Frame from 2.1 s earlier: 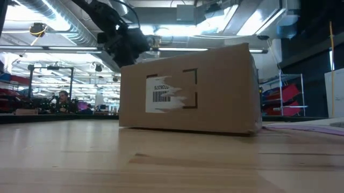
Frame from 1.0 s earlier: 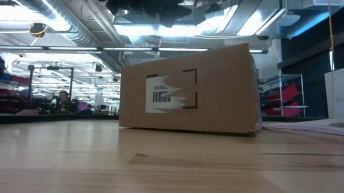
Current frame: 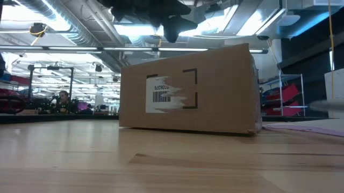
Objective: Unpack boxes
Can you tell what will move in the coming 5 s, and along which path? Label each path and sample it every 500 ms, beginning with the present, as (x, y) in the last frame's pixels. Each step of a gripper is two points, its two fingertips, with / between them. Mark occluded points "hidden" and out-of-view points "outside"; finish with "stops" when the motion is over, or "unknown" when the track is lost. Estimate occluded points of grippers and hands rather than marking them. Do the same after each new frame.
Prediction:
gray utility knife: (333, 106) (290, 70) (246, 34) (223, 20) (213, 20) (207, 20) (205, 21) (203, 23) (203, 21) (205, 18) (208, 17)
robot's left gripper: (196, 24)/(190, 10) (195, 23)/(194, 5) (195, 18)/outside (196, 17)/outside (196, 24)/(194, 6) (196, 25)/(194, 9) (195, 20)/(195, 15) (193, 23)/(193, 20) (194, 19)/(193, 16) (195, 15)/(194, 12) (196, 8)/(195, 3)
robot's right gripper: outside (343, 12)/(340, 15) (257, 22)/(257, 21) (226, 28)/(227, 27) (217, 26)/(218, 25) (216, 25)/(217, 23) (216, 24)/(216, 23) (220, 22)/(220, 22) outside outside/(207, 17) (188, 2)/(190, 15)

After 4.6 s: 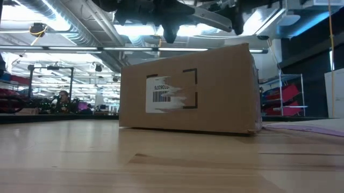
gray utility knife: (206, 17) (209, 16) (213, 14) (219, 7) (234, 4) (246, 8) (242, 13) (243, 18) (245, 23) stops
robot's left gripper: (195, 15)/(194, 12) (196, 9)/(195, 5) (195, 12)/(194, 8) (191, 30)/(187, 21) (173, 59)/(168, 49) (168, 62)/(161, 54) (169, 85)/(160, 77) (171, 86)/(163, 79) stops
robot's right gripper: (198, 2)/(201, 19) (188, 4)/(191, 15) (191, 14)/(192, 17) (194, 13)/(195, 16) (237, 8)/(238, 11) (254, 17)/(256, 20) (259, 8)/(260, 12) (250, 23)/(253, 27) (248, 32)/(250, 36) (247, 29)/(249, 33) (249, 32)/(251, 35)

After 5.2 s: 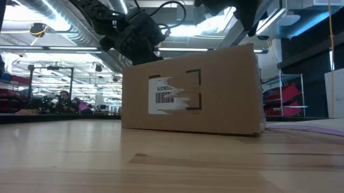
brown cardboard box: (194, 92) (194, 92) (194, 92) (194, 92) (193, 92) (190, 92) (186, 93) (185, 93) (183, 93) (182, 94) (181, 94)
gray utility knife: (247, 24) (251, 24) (253, 23) (255, 23) (257, 23) (256, 25) (254, 27) (254, 27) (253, 27) (253, 27) (255, 25)
robot's left gripper: (171, 86)/(164, 79) (171, 86)/(164, 79) (171, 86)/(164, 79) (172, 86)/(164, 79) (170, 87)/(163, 80) (168, 89)/(161, 84) (164, 91)/(158, 86) (163, 92)/(156, 87) (162, 92)/(155, 88) stops
robot's right gripper: (250, 32)/(251, 35) (250, 40)/(252, 43) (256, 40)/(258, 42) (262, 34)/(263, 37) (263, 33)/(264, 36) (263, 33)/(264, 36) (261, 34)/(263, 37) (261, 34)/(263, 37) (262, 33)/(264, 36) stops

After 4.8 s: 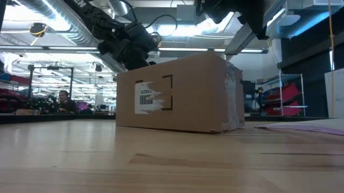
brown cardboard box: (181, 94) (180, 95) (179, 95) (179, 95) (186, 97) (191, 97) (195, 95) stops
gray utility knife: (254, 26) (258, 22) (273, 22) (304, 27) (297, 23) (279, 29) (284, 26) (281, 22) (276, 19) (269, 14) (265, 11)
robot's left gripper: (160, 93)/(154, 89) (160, 93)/(153, 89) (159, 95)/(153, 91) (160, 95)/(156, 90) (167, 96)/(168, 95) (170, 93)/(173, 91) (178, 79)/(180, 77) stops
robot's right gripper: (264, 32)/(265, 35) (265, 29)/(267, 33) (273, 22)/(275, 26) (317, 33)/(319, 36) (293, 39)/(298, 42) (259, 43)/(264, 47) (262, 38)/(267, 42) (259, 33)/(263, 37) (256, 29)/(259, 33) (246, 18)/(249, 23) (243, 16)/(246, 21)

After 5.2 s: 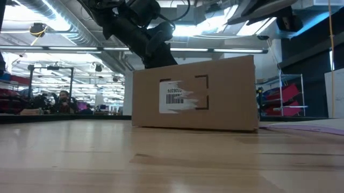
gray utility knife: (264, 11) (262, 20) (265, 19) (295, 26) (298, 23) (288, 19) (289, 20) (289, 20) (288, 20) (281, 16) (283, 13)
robot's left gripper: (178, 78)/(182, 75) (178, 78)/(182, 75) (178, 78)/(182, 75) (178, 78)/(182, 74) (186, 66)/(188, 64) (198, 49)/(199, 48) (195, 53)/(198, 50) (201, 53)/(198, 46) (199, 58)/(200, 54) (188, 91)/(189, 89) (166, 93)/(165, 89)
robot's right gripper: (243, 17)/(246, 22) (242, 28)/(245, 33) (246, 27)/(249, 32) (274, 40)/(278, 44) (279, 37)/(284, 41) (273, 31)/(280, 34) (276, 32)/(282, 35) (275, 27)/(281, 31) (279, 26)/(286, 31) (276, 10)/(283, 15) (282, 7)/(288, 13)

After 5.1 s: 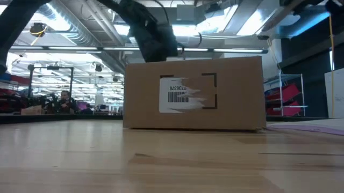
brown cardboard box: (195, 94) (195, 95) (195, 95) (195, 95) (197, 95) (198, 95) (204, 95) stops
gray utility knife: (283, 12) (282, 17) (281, 22) (279, 27) (281, 28) (279, 30) (276, 16) (272, 26) (268, 27) (270, 28) (271, 29)
robot's left gripper: (167, 87)/(166, 83) (191, 56)/(185, 52) (204, 67)/(197, 63) (205, 80)/(198, 76) (206, 80)/(200, 76) (208, 79)/(202, 76) (212, 76)/(207, 73) stops
robot's right gripper: (289, 7)/(296, 12) (284, 28)/(289, 32) (268, 34)/(273, 38) (264, 42)/(269, 45) (263, 48)/(269, 50) (266, 48)/(271, 50) (269, 29)/(275, 30) (263, 43)/(269, 44) (259, 43)/(265, 44) (263, 50)/(270, 51) (262, 51)/(268, 51)

